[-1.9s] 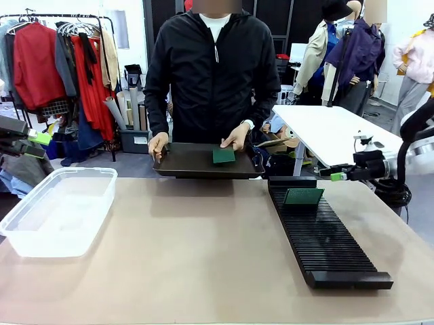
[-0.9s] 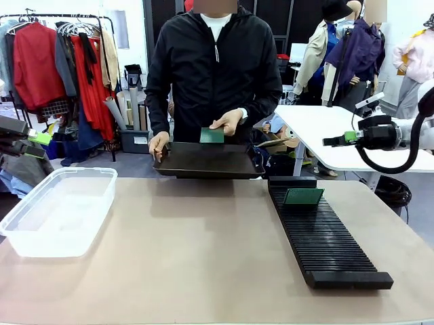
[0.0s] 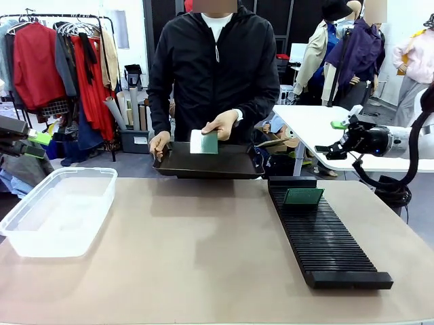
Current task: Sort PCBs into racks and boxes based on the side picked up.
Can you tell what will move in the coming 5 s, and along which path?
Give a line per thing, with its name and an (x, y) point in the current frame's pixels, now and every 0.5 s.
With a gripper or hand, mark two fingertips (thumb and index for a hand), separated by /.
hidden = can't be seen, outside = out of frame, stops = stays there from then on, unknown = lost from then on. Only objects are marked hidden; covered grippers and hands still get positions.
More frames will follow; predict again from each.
green circuit board: (204, 142) (202, 148) (202, 149) (203, 151) (202, 153) (201, 151) (200, 147) (200, 149) stops
hand on the left: (158, 150)/(154, 156) (158, 150)/(154, 156) (156, 150)/(153, 157) (154, 152)/(151, 158) (150, 156)/(146, 162) (148, 154)/(145, 160) (150, 151)/(146, 158) (152, 151)/(149, 158) (155, 150)/(151, 158) stops
hand on the right: (202, 131)/(212, 137) (199, 137)/(210, 141) (199, 137)/(210, 142) (199, 139)/(211, 143) (198, 142)/(209, 145) (197, 139)/(209, 142) stops
robot's left gripper: (48, 141)/(44, 152) (48, 141)/(44, 152) (48, 141)/(44, 152) (48, 141)/(44, 152) (57, 126)/(56, 139) (80, 118)/(81, 132) (111, 116)/(111, 129) (136, 117)/(135, 130) (154, 124)/(153, 136) (174, 133)/(174, 145) (183, 134)/(183, 147)
robot's right gripper: (317, 149)/(332, 125) (318, 159)/(326, 133) stops

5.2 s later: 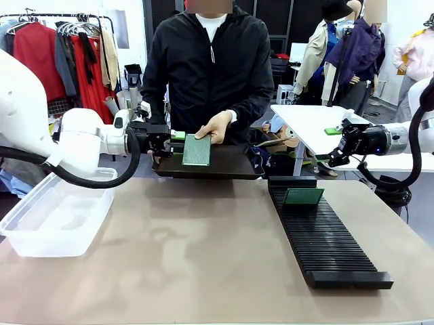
green circuit board: (197, 150) (196, 149) (195, 149) (196, 148) (197, 148) (197, 149) (197, 149) (197, 149) (197, 149) (193, 147) (167, 149)
hand on the right: (195, 137)/(206, 141) (194, 136)/(205, 140) (193, 135)/(204, 139) (194, 134)/(205, 139) (196, 134)/(206, 138) (196, 135)/(206, 139) (205, 137)/(213, 143) (221, 140)/(224, 149) (247, 153)/(249, 160) (256, 157)/(257, 164) (261, 157)/(262, 163)
robot's left gripper: (186, 137)/(186, 150) (192, 141)/(193, 153) (195, 143)/(195, 154) (197, 146)/(197, 152) (198, 150)/(198, 151) (198, 151)/(198, 152) (198, 151)/(198, 152) (197, 151)/(197, 152) (197, 151)/(197, 152) (196, 150)/(196, 151) (170, 151)/(170, 152)

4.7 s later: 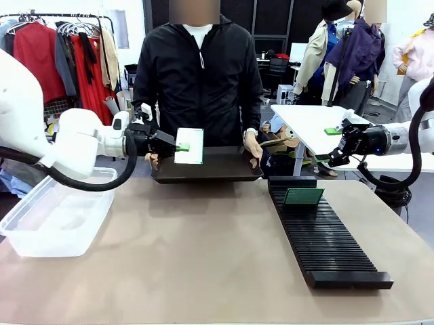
green circuit board: (189, 146) (152, 152) (117, 156) (93, 157) (69, 157) (71, 163) (74, 170) (81, 182) (85, 194) (85, 199) (84, 204)
hand on the left: (153, 158)/(151, 165) (158, 154)/(154, 161) (162, 152)/(157, 158) stops
hand on the right: (258, 156)/(258, 163) (263, 157)/(264, 162) stops
robot's left gripper: (189, 148)/(189, 148) (152, 157)/(152, 157) (119, 157)/(119, 157) (90, 152)/(90, 152) (70, 156)/(70, 157) (68, 164)/(67, 164) (74, 170)/(74, 170) (81, 182)/(81, 182) (86, 193)/(86, 194) (86, 200)/(85, 200) (84, 202)/(83, 203)

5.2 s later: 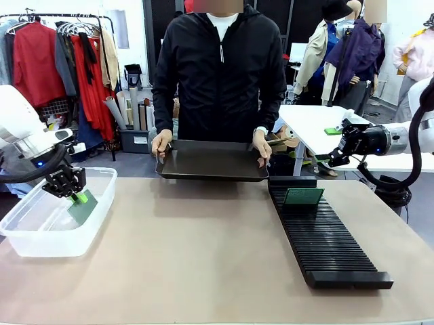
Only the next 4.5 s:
green circuit board: (83, 207) (80, 219) stops
robot's left gripper: (85, 202)/(80, 204) (86, 196)/(67, 202) (82, 186)/(54, 194) (83, 187)/(55, 194) (83, 187)/(55, 195) (87, 180)/(62, 188) (87, 154)/(71, 166) (94, 134)/(87, 146) (97, 128)/(97, 143) (96, 123)/(98, 140)

